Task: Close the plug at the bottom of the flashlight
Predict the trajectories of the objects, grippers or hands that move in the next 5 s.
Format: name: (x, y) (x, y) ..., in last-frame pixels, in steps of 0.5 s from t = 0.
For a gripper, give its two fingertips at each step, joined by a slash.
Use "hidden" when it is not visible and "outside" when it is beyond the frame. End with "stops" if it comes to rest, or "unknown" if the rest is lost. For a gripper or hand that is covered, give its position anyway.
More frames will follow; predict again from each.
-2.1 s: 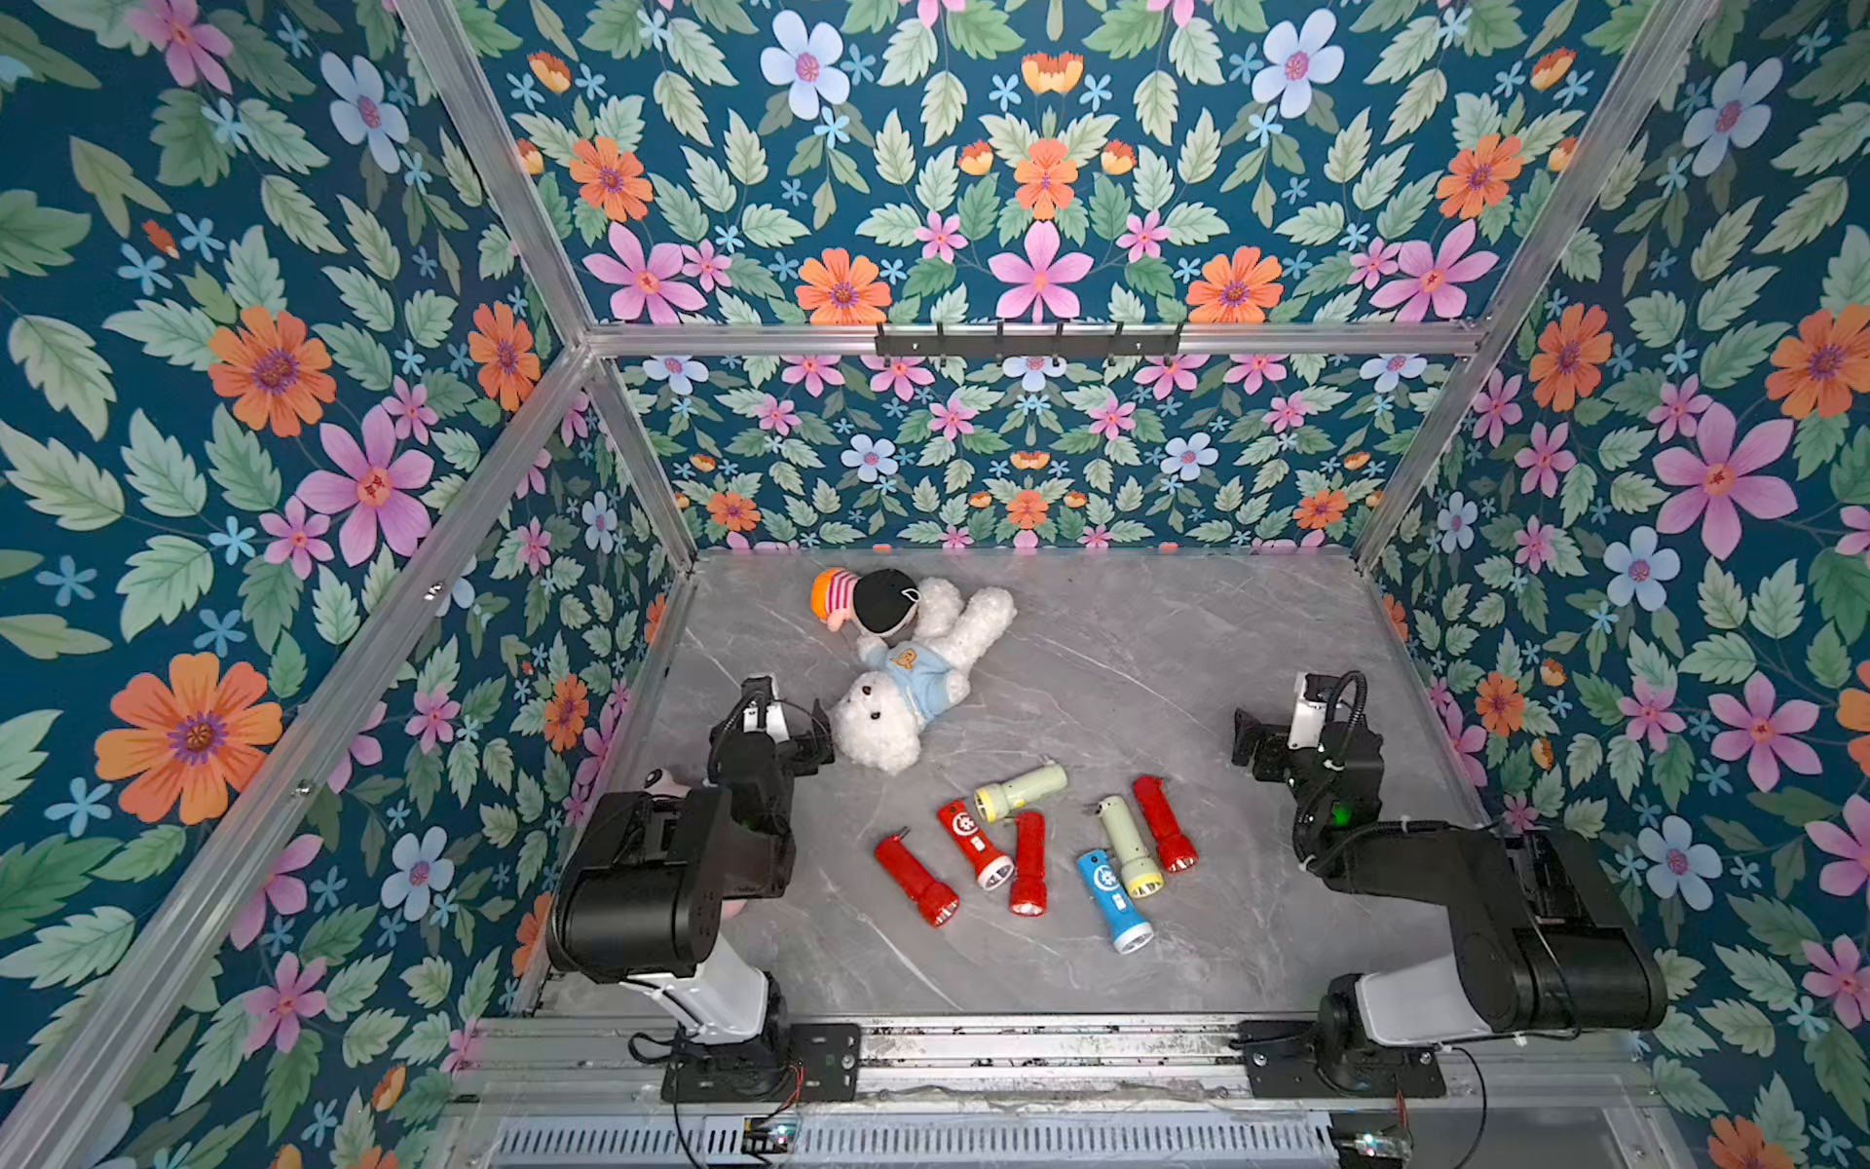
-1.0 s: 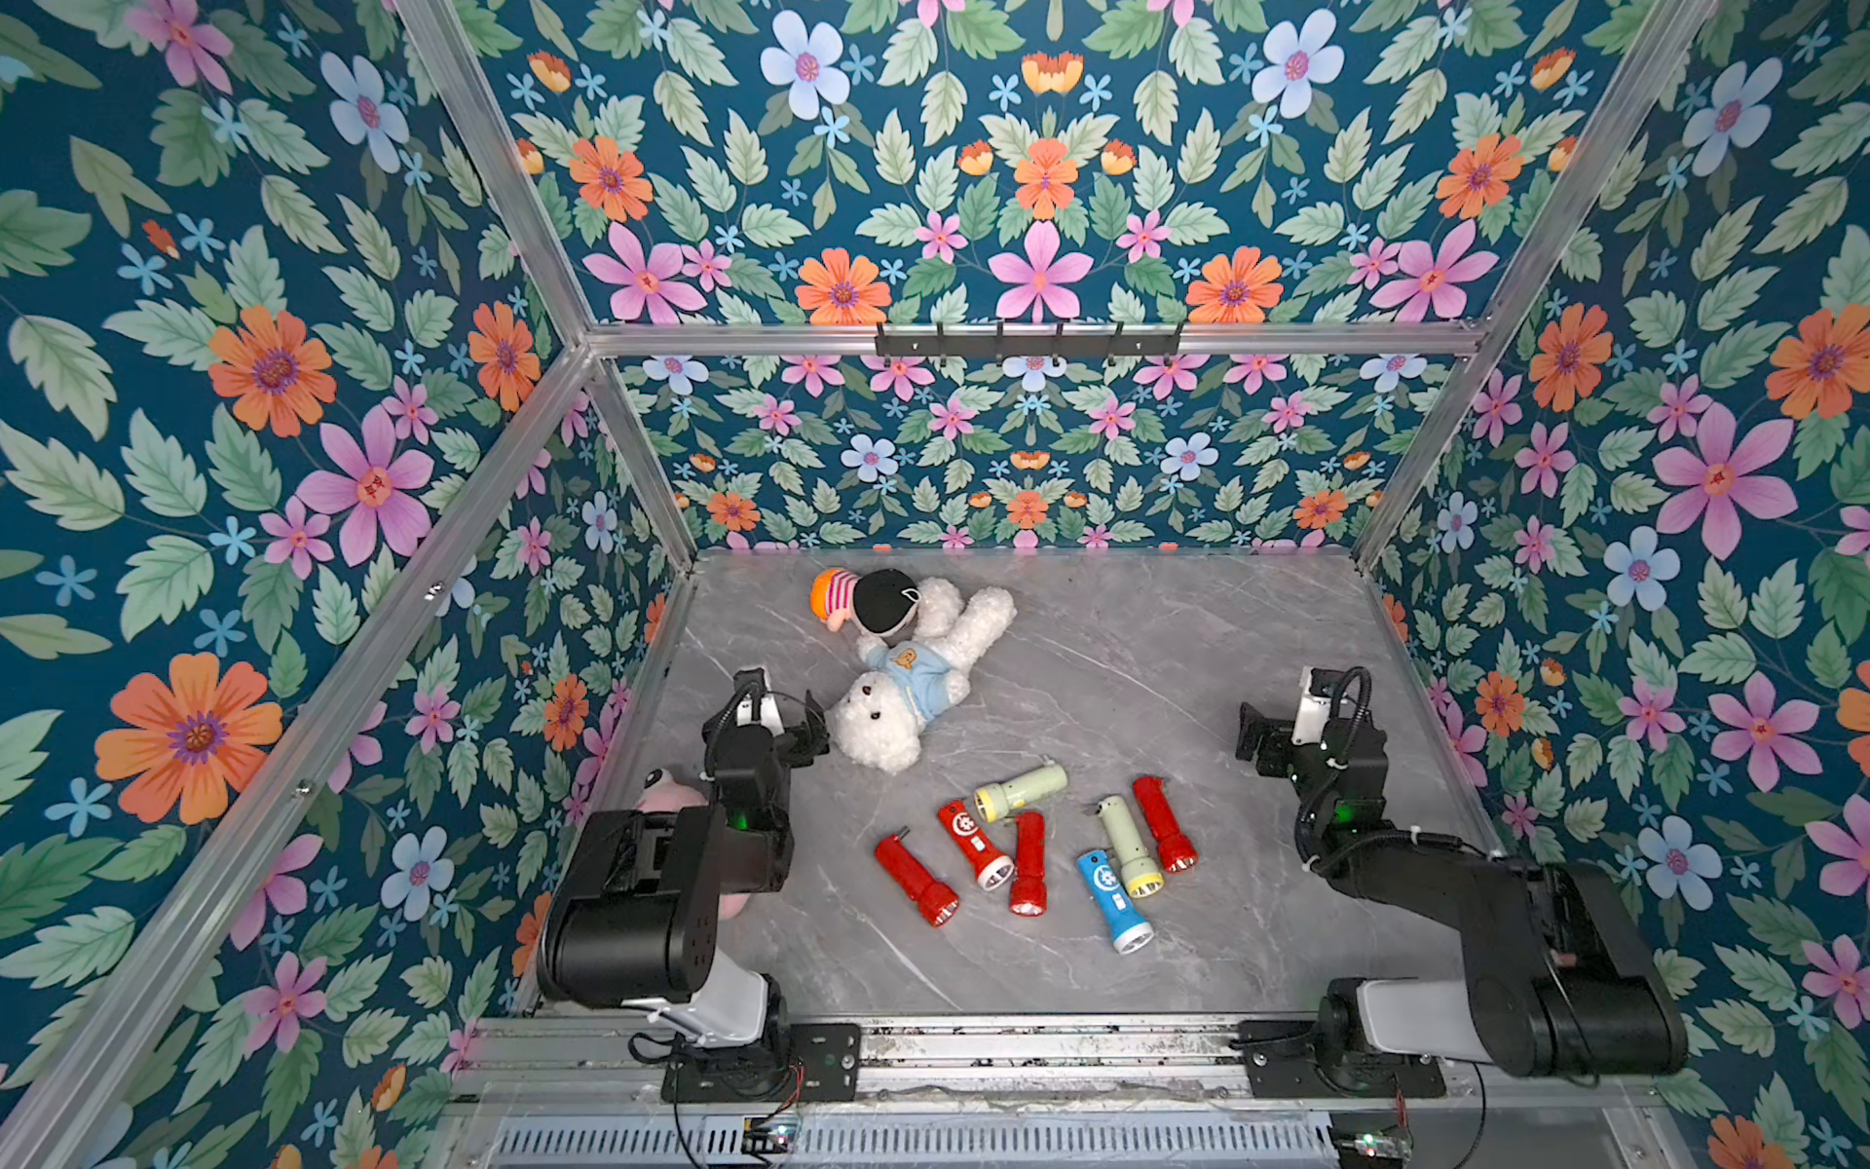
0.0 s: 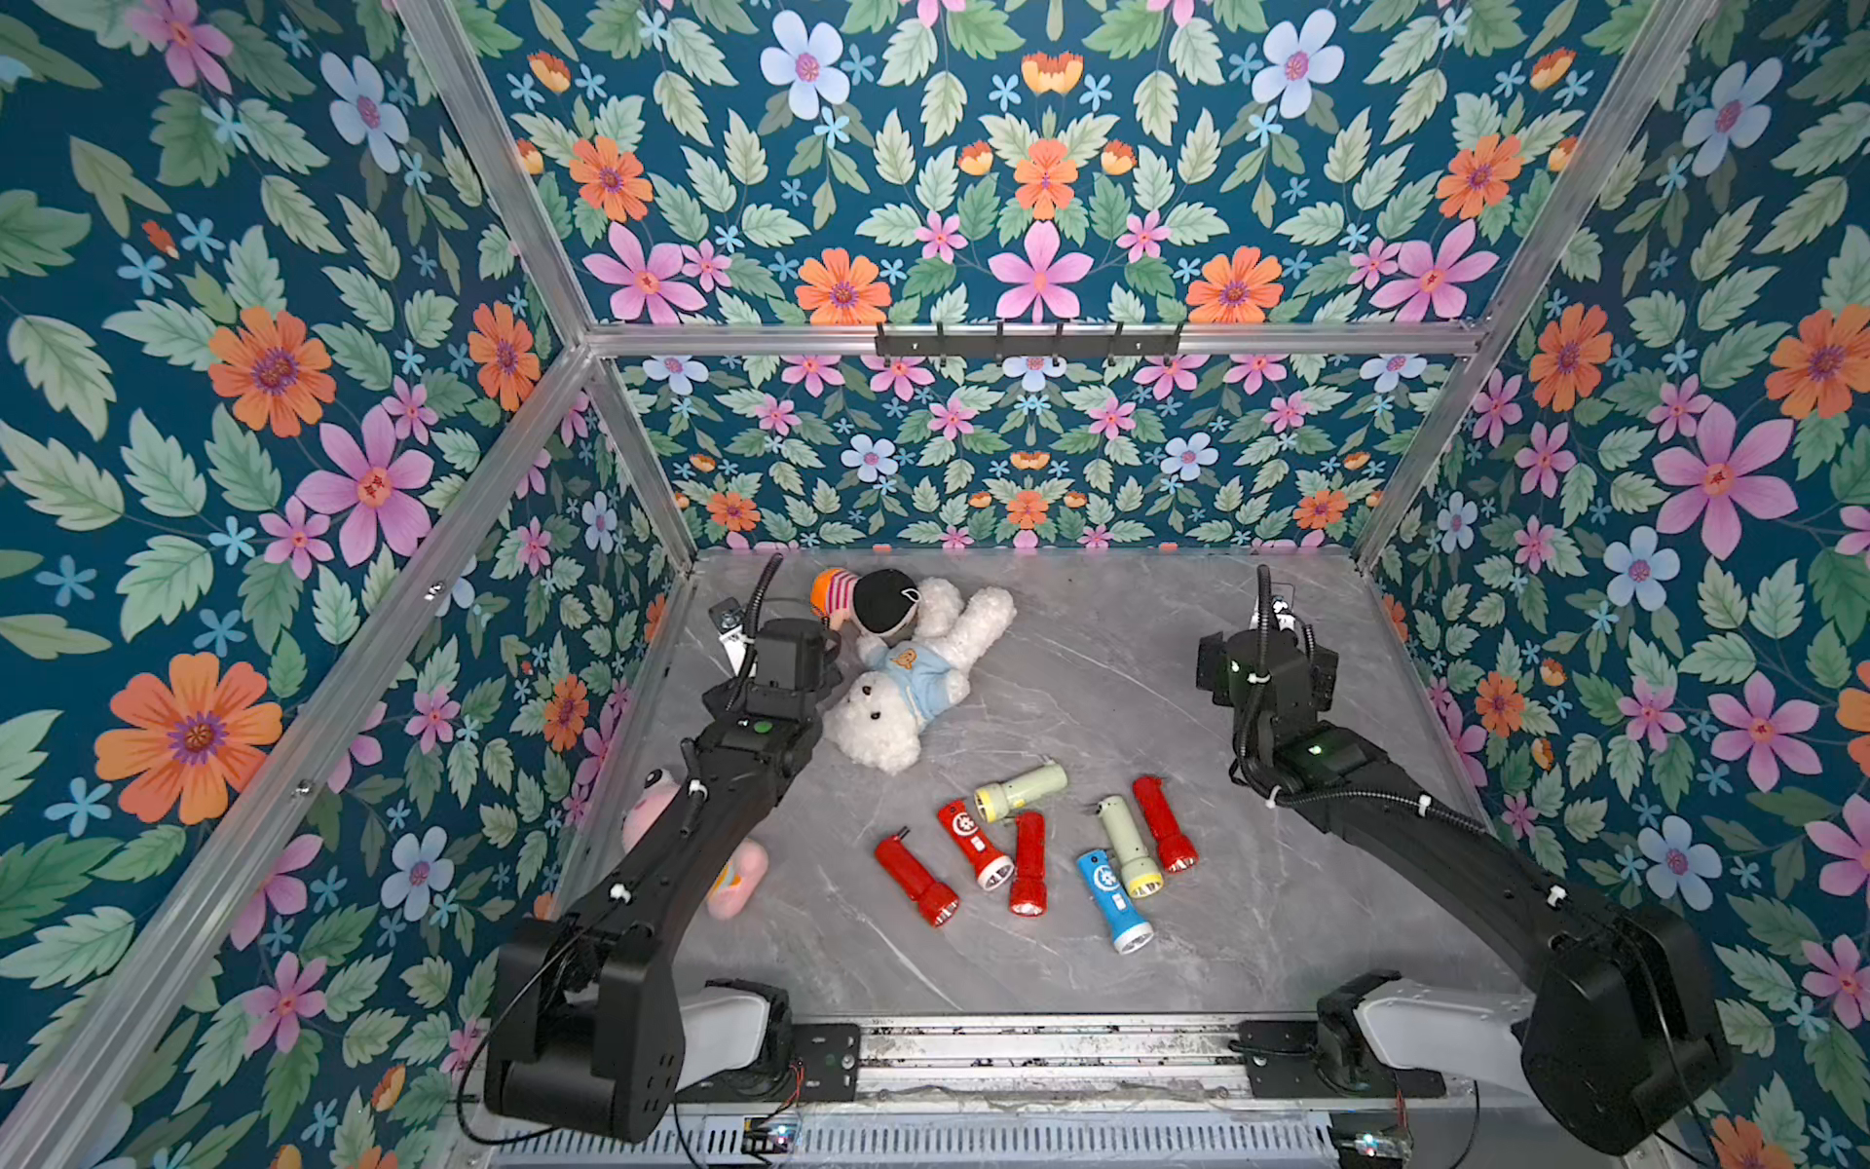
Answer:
red flashlight: (915, 877) (915, 877) (915, 877) (917, 877) (909, 874) (911, 801) (909, 697) (923, 634) (929, 663) (934, 679) (951, 687)
robot's left gripper: (730, 689)/(799, 650) (820, 824)/(882, 788) (871, 871)/(929, 837) (896, 892)/(934, 872) (895, 879)/(917, 868) (875, 799)/(901, 791) (888, 698)/(918, 700) (912, 633)/(941, 643) (924, 656)/(950, 671) (929, 672)/(953, 688) (936, 674)/(959, 692)
robot's right gripper: (1225, 638)/(1307, 648) (1214, 628)/(1259, 632) (1206, 648)/(1249, 651) (1203, 649)/(1248, 651) (1208, 652)/(1253, 655) (1212, 651)/(1257, 656) (1240, 661)/(1282, 667) (1239, 682)/(1279, 688) (1197, 663)/(1231, 664) (1156, 640)/(1166, 639) (1140, 639)/(1154, 637)

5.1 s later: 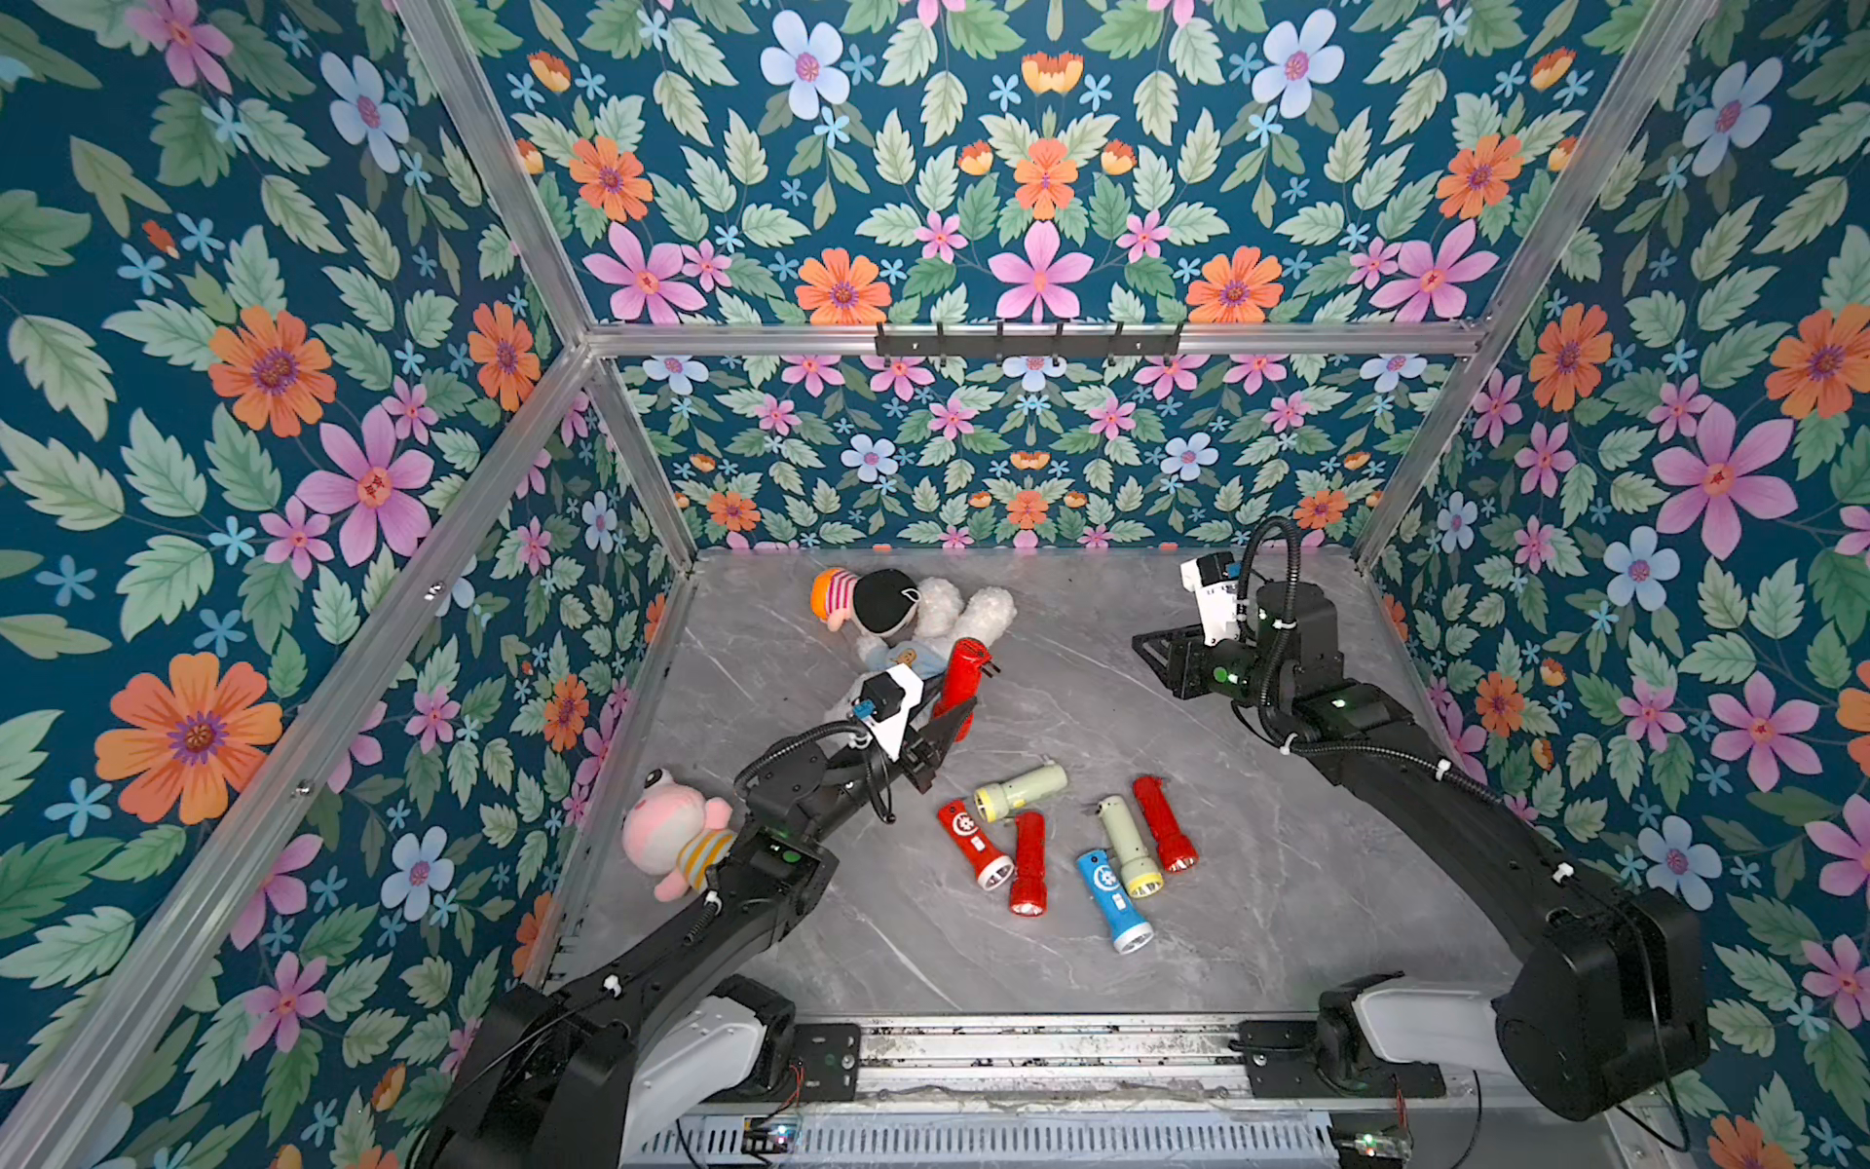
red flashlight: (955, 690) (995, 710) (999, 719) stops
robot's left gripper: (952, 676)/(973, 697) (994, 695)/(1008, 721) (993, 702)/(1006, 729) (1001, 702)/(1012, 729) (1003, 704)/(1014, 732) (1003, 707)/(1014, 734) stops
robot's right gripper: (1135, 641)/(1150, 638) (1097, 640)/(1119, 632) (1077, 637)/(1099, 621) (1058, 664)/(1062, 640) (1038, 682)/(1039, 656) (1023, 686)/(1025, 665) (1022, 690)/(1022, 669) (1022, 692)/(1020, 676) (1012, 681)/(1011, 676) (1006, 668)/(1006, 667) (1061, 600)/(1070, 596)

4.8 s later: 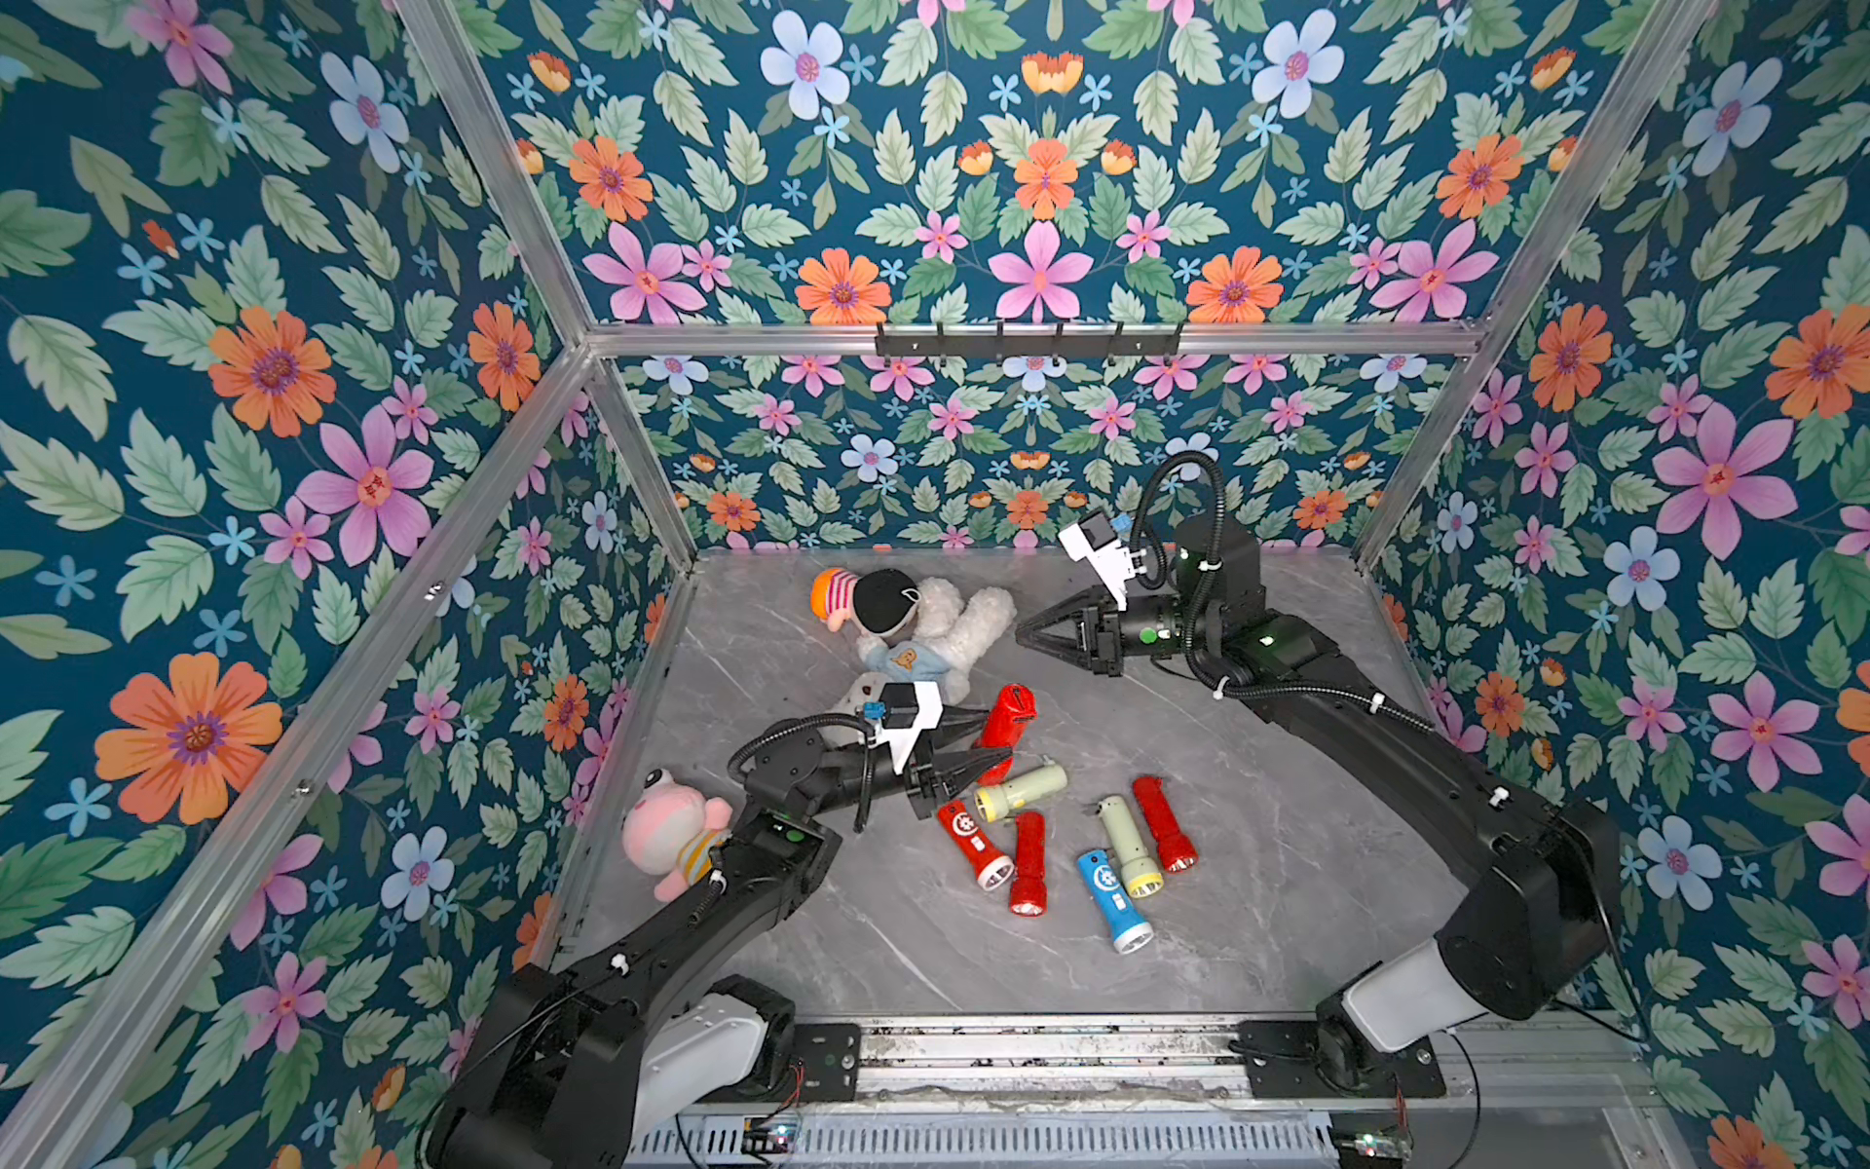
red flashlight: (1002, 734) (1005, 728) (1026, 684) (1039, 610) (1081, 646) (1078, 676) (1063, 693) stops
robot's left gripper: (1001, 717)/(1010, 746) (1002, 709)/(1011, 739) (1025, 670)/(1034, 694) (1037, 604)/(1055, 609) (1084, 650)/(1107, 651) (1063, 688)/(1086, 684) (1048, 701)/(1070, 696) (1036, 705)/(1072, 696) (1047, 679)/(1086, 671) (1010, 708)/(1045, 704) (945, 804)/(982, 796)
robot's right gripper: (1019, 633)/(1021, 628) (1139, 659)/(1151, 660) (1176, 689)/(1189, 690) (1201, 697)/(1213, 698) (1211, 694)/(1223, 695) (1213, 698)/(1226, 699) (1209, 698)/(1225, 700) (1207, 701)/(1223, 704) (1203, 702)/(1222, 705) (1192, 699)/(1210, 703) (1161, 707)/(1182, 710)

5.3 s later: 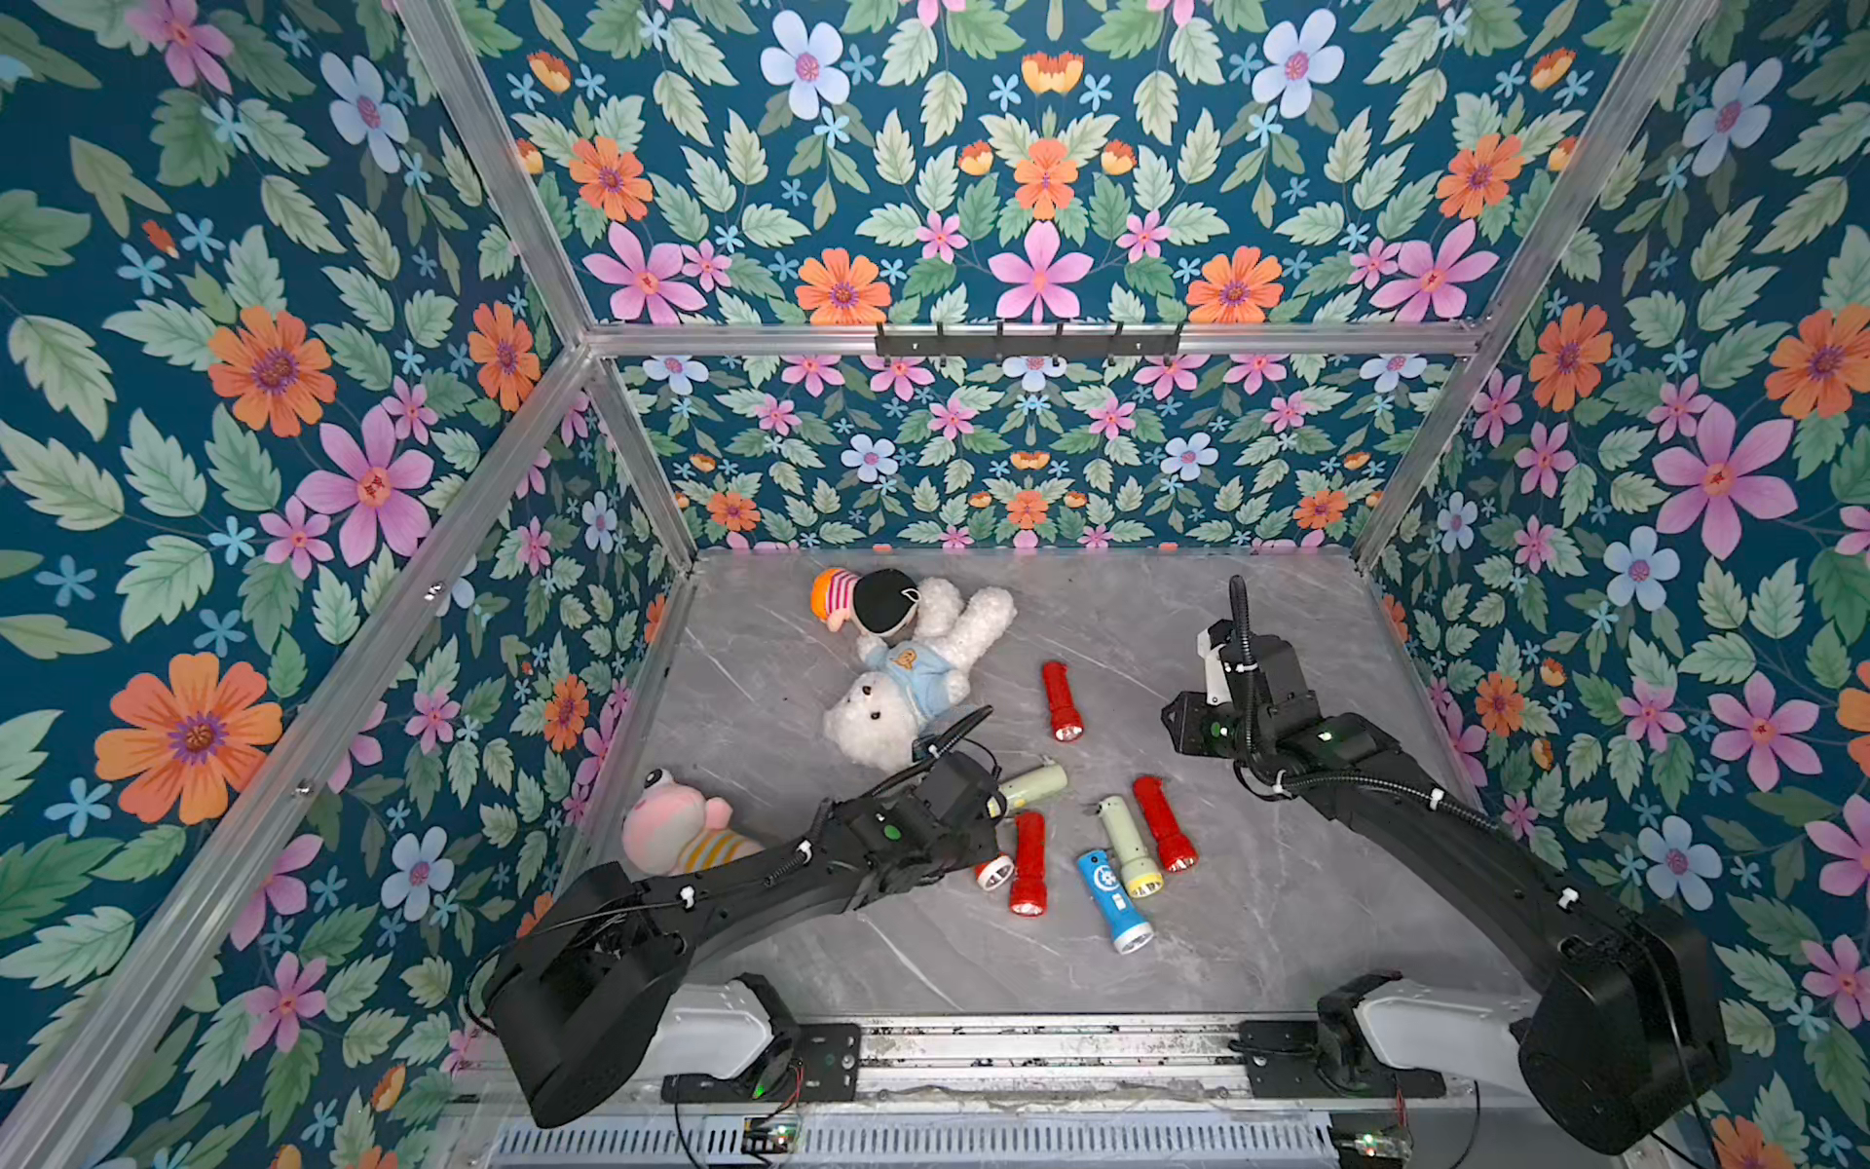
red flashlight with white logo and rim: (973, 842) (969, 844) (961, 845) (940, 840) (928, 785) (963, 768) (1002, 766) (1011, 760) (993, 737) (979, 804) (979, 804)
robot's left gripper: (956, 840)/(993, 831) (956, 855)/(994, 841) (955, 847)/(979, 836) (936, 848)/(958, 837) (919, 784)/(943, 783) (949, 742)/(972, 757) (1008, 750)/(1021, 779) (1020, 746)/(1022, 777) (1013, 726)/(1007, 757) (998, 790)/(987, 821) (998, 789)/(987, 820)
robot's right gripper: (1164, 715)/(1186, 717) (1162, 720)/(1187, 723) (1160, 724)/(1186, 727) (1155, 722)/(1181, 725) (1154, 718)/(1180, 722) (1147, 701)/(1170, 705) (1122, 676)/(1144, 673) (1106, 650)/(1128, 642) (1054, 683)/(1072, 656) (1029, 723)/(1044, 683) (1021, 772)/(1025, 722)

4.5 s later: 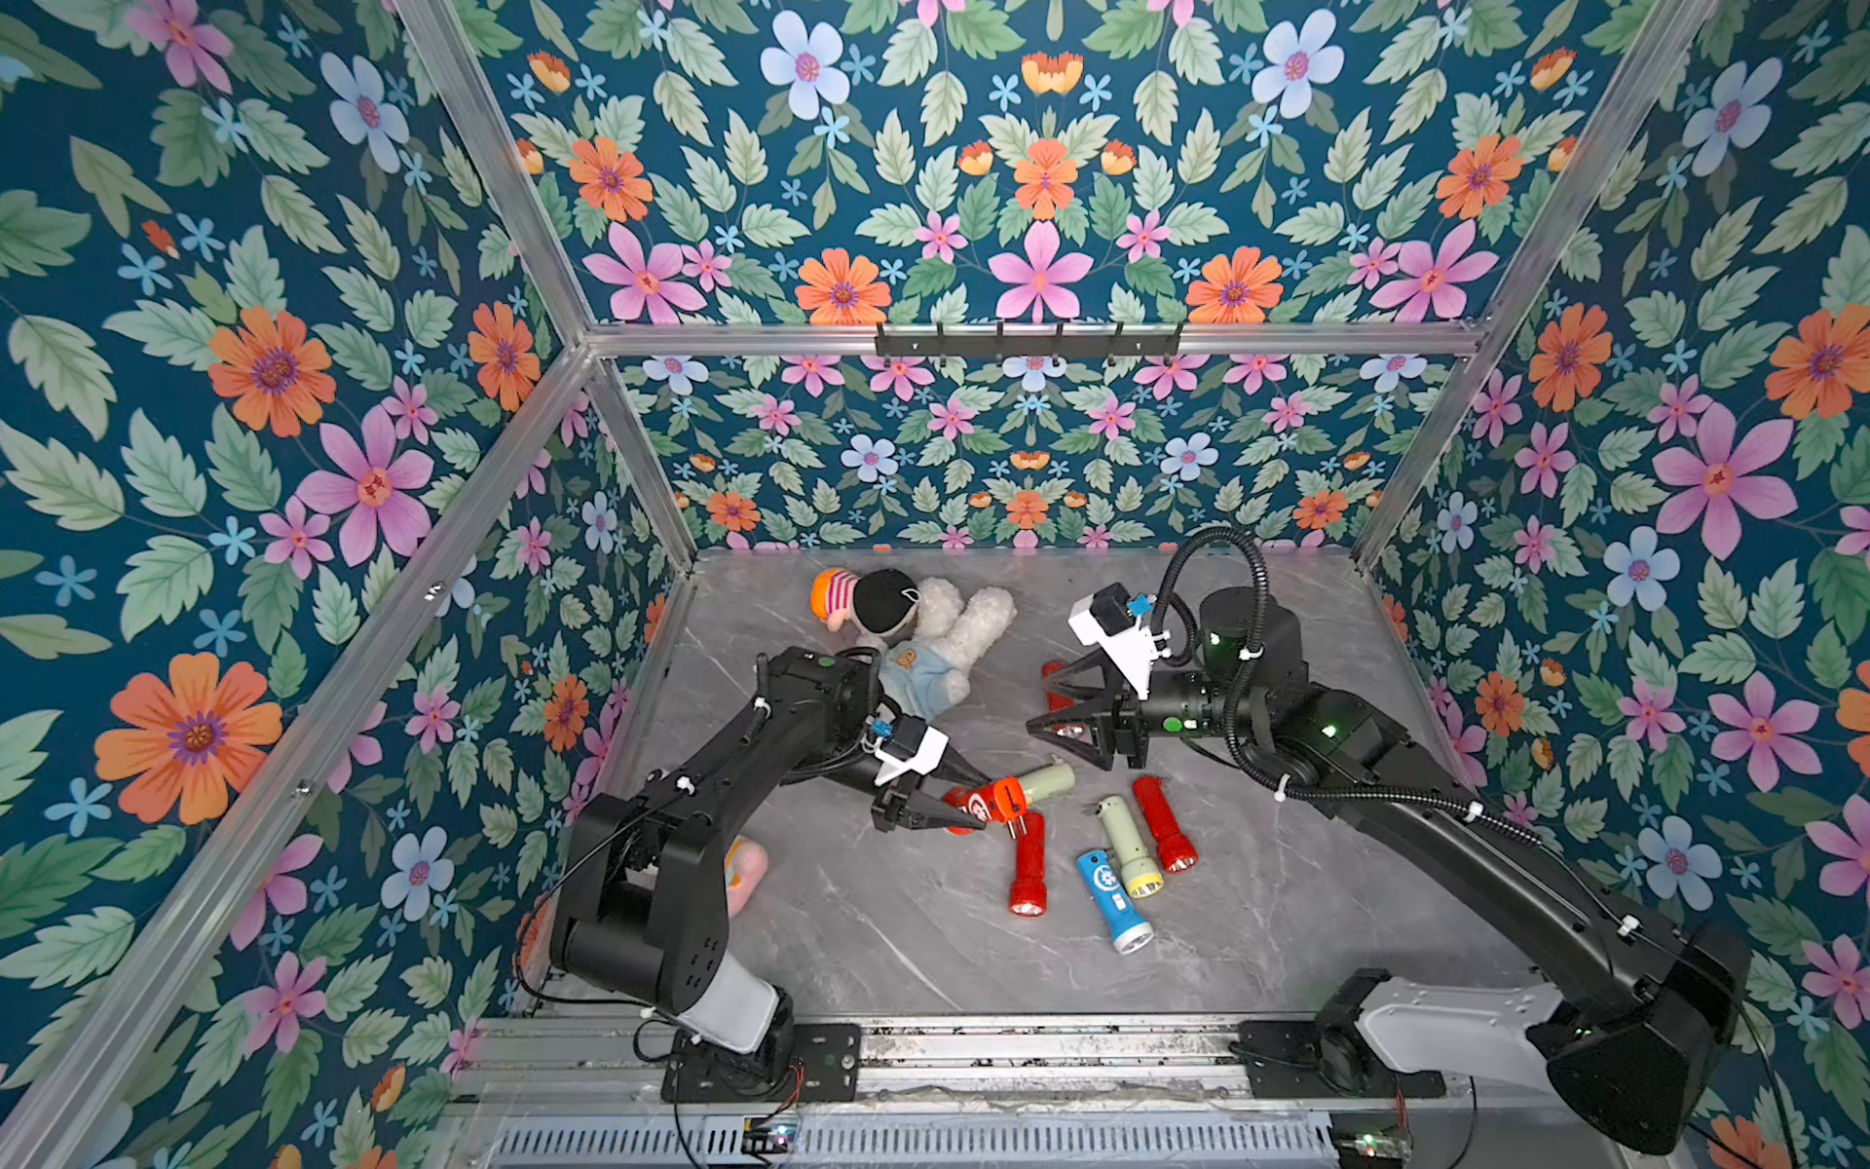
robot's right gripper: (1029, 723)/(1044, 683) (1021, 772)/(1025, 722) (1013, 802)/(1014, 751) (1006, 813)/(1004, 766) (1004, 817)/(1000, 779) (997, 805)/(994, 786) (1013, 833)/(1003, 786) (1006, 825)/(998, 793) (1001, 821)/(992, 789) (1012, 827)/(999, 776) (998, 811)/(989, 764)

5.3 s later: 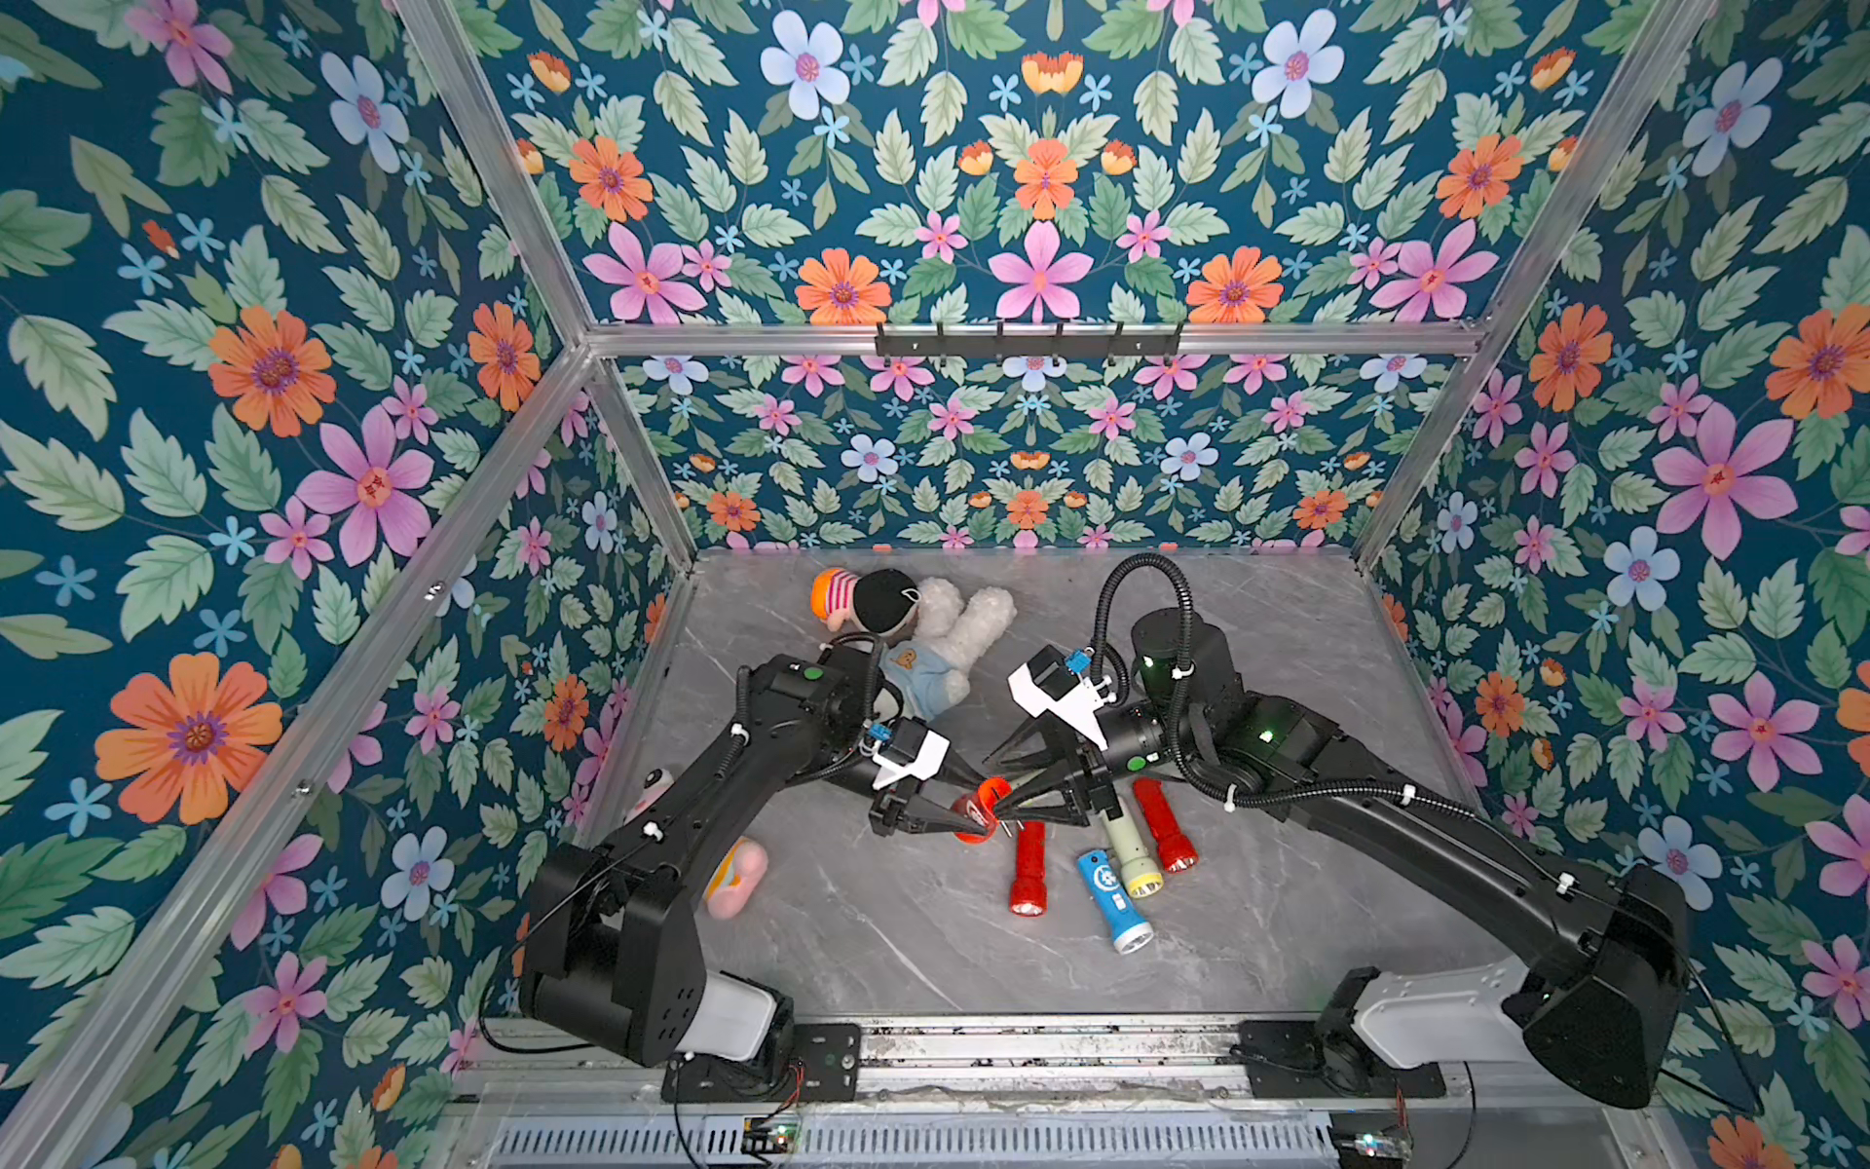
red flashlight with white logo and rim: (982, 810) (982, 810) (983, 812) (984, 784) (982, 734) (988, 473) (953, 535) (1051, 593) (1111, 640) (1114, 668) (1116, 696)
robot's left gripper: (1001, 795)/(990, 828) (1000, 796)/(989, 828) (999, 801)/(987, 833) (1007, 762)/(996, 791) (1001, 715)/(990, 749) (993, 457)/(1005, 476) (944, 525)/(964, 524) (1028, 592)/(1051, 591) (1117, 647)/(1140, 646) (1114, 680)/(1136, 677) (1107, 695)/(1129, 692)
robot's right gripper: (994, 808)/(985, 768) (988, 801)/(982, 774) (982, 781)/(981, 778) (1049, 702)/(1051, 698) (1057, 679)/(1057, 678) (1070, 666)/(1071, 665) (1152, 662)/(1153, 662) (1202, 715)/(1203, 715) (1220, 773)/(1221, 773) stops

